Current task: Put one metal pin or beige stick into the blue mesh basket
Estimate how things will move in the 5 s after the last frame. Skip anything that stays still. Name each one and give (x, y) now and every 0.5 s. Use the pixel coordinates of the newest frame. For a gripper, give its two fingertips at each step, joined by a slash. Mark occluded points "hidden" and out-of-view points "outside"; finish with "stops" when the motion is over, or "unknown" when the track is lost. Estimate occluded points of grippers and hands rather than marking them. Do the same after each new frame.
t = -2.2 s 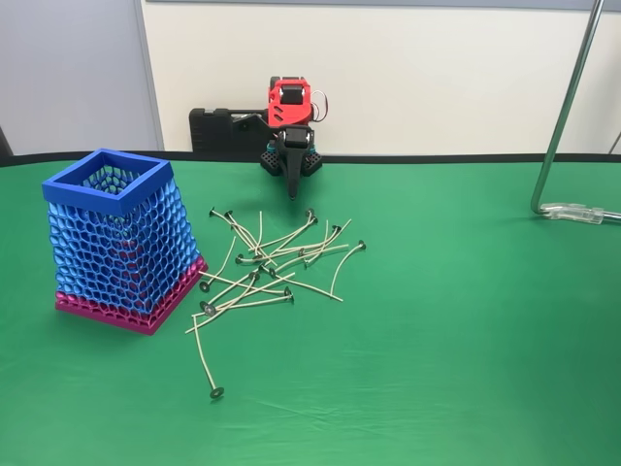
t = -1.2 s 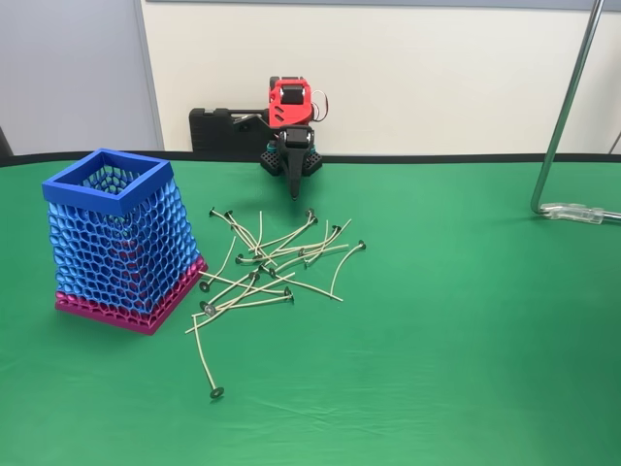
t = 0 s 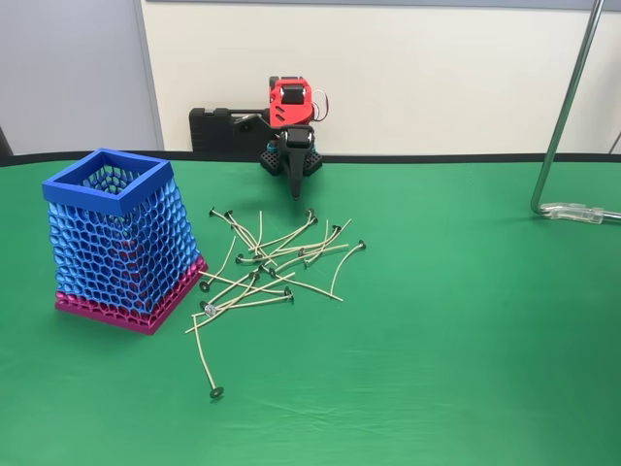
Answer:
black robot gripper: (296, 200)/(296, 196) (293, 187)/(293, 184) (285, 174)/(285, 171) (265, 173)/(266, 171) (249, 193)/(250, 190) (242, 220)/(243, 217) (253, 234)/(254, 231) (261, 248)/(261, 244) (261, 259)/(261, 255) (257, 266)/(258, 260) (252, 272)/(254, 263)

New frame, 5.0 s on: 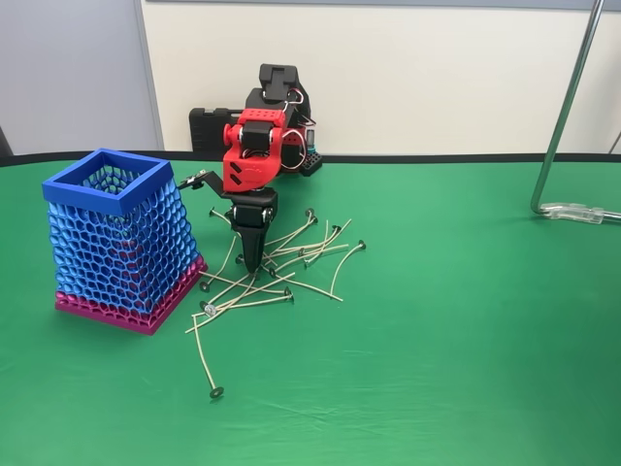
beige wick with metal tab: (224, 306) (224, 306) (226, 304) (228, 303) (229, 299) (233, 279) (232, 181) (188, 117) (117, 89) (74, 72) hidden
beige wick with metal tab: (205, 359) (205, 359) (205, 358) (206, 357) (207, 354) (212, 347) (229, 353) (238, 357) stops
black robot gripper: (251, 273)/(253, 263) (251, 277)/(253, 266) (253, 274)/(254, 267) (254, 272)/(255, 268) (254, 269)/(255, 266) (257, 252)/(258, 249) (259, 181)/(260, 178) (222, 137)/(223, 135) (158, 119)/(161, 120) (124, 108)/(128, 111) (137, 108)/(140, 110)

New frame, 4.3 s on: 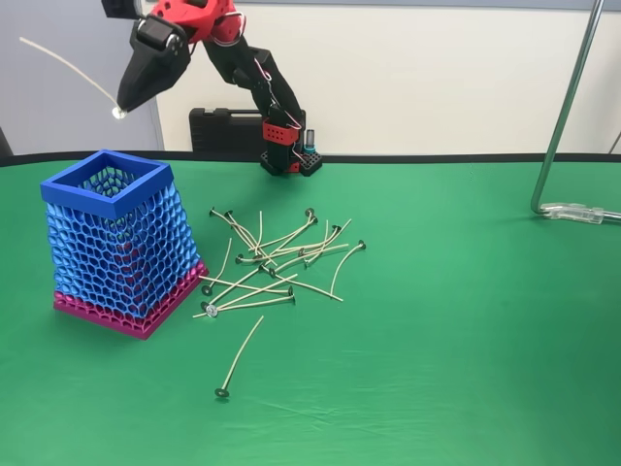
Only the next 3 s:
black robot gripper: (119, 108)/(123, 111) (132, 108)/(135, 110) (144, 109)/(147, 110) (183, 126)/(185, 126) (262, 169)/(263, 167) (282, 192)/(283, 188) (286, 202)/(286, 198)

